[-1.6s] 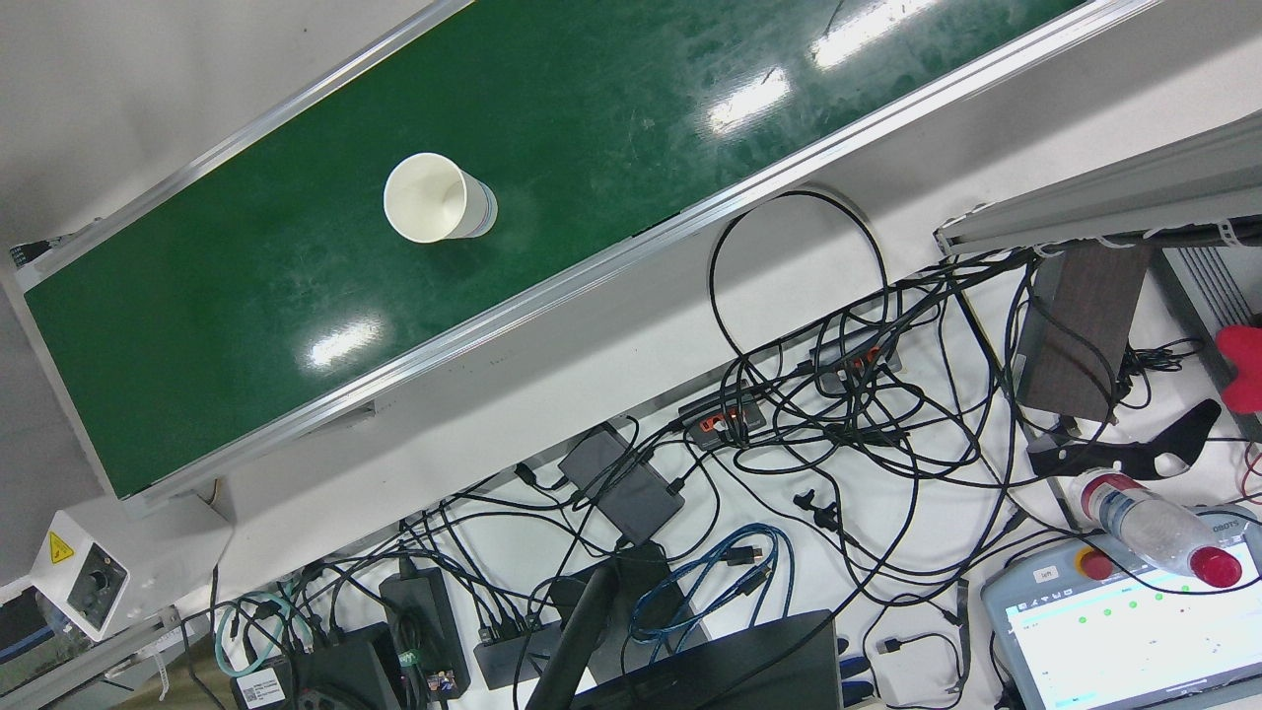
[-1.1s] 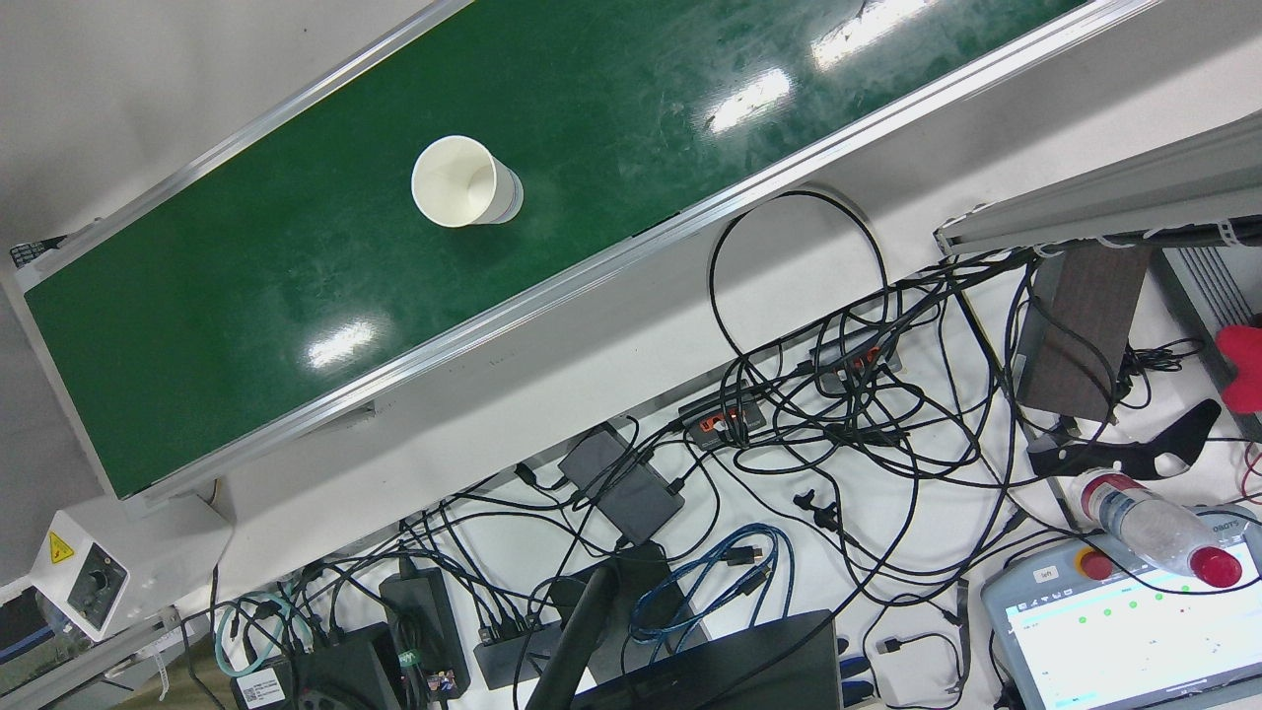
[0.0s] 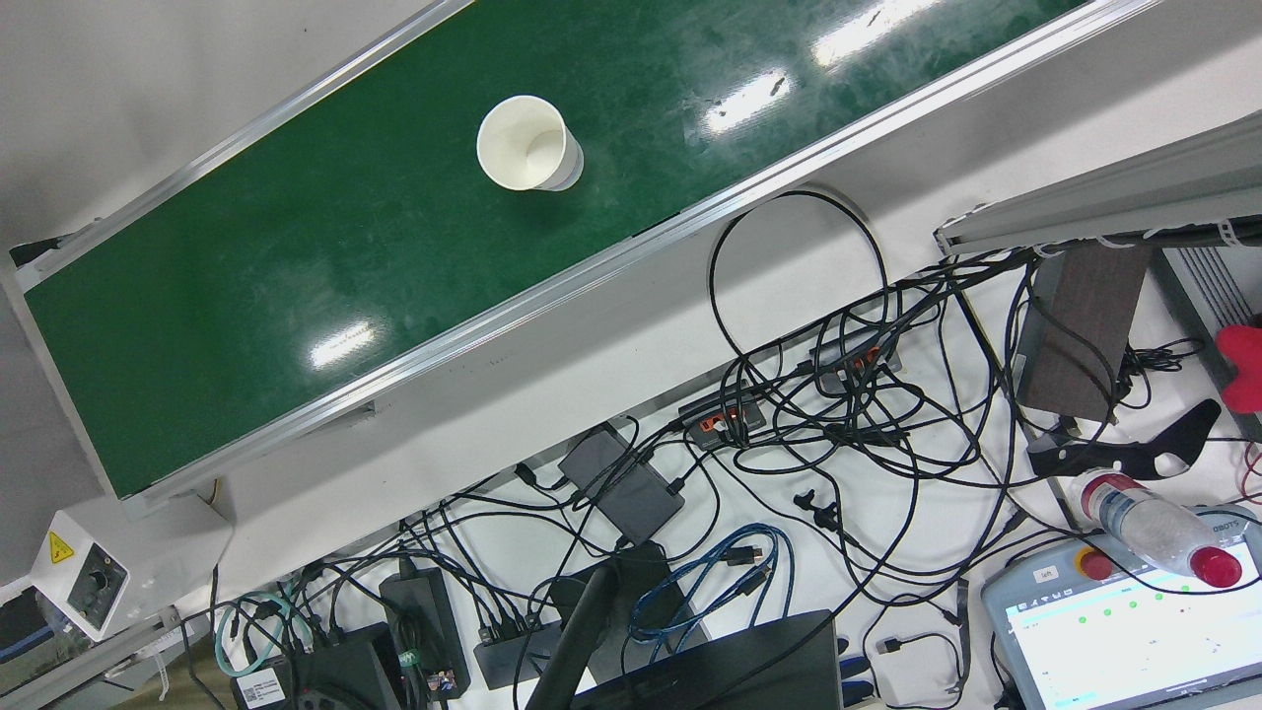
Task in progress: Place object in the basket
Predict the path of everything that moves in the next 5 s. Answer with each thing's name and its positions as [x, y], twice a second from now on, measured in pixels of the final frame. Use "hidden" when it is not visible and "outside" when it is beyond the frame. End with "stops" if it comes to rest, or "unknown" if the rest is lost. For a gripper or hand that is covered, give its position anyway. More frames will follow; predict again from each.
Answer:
white paper cup: [529, 144] [559, 127] [589, 110] [620, 91] [653, 73] [687, 55] [722, 37] [756, 20] [789, 7] [821, 6] [854, 4]

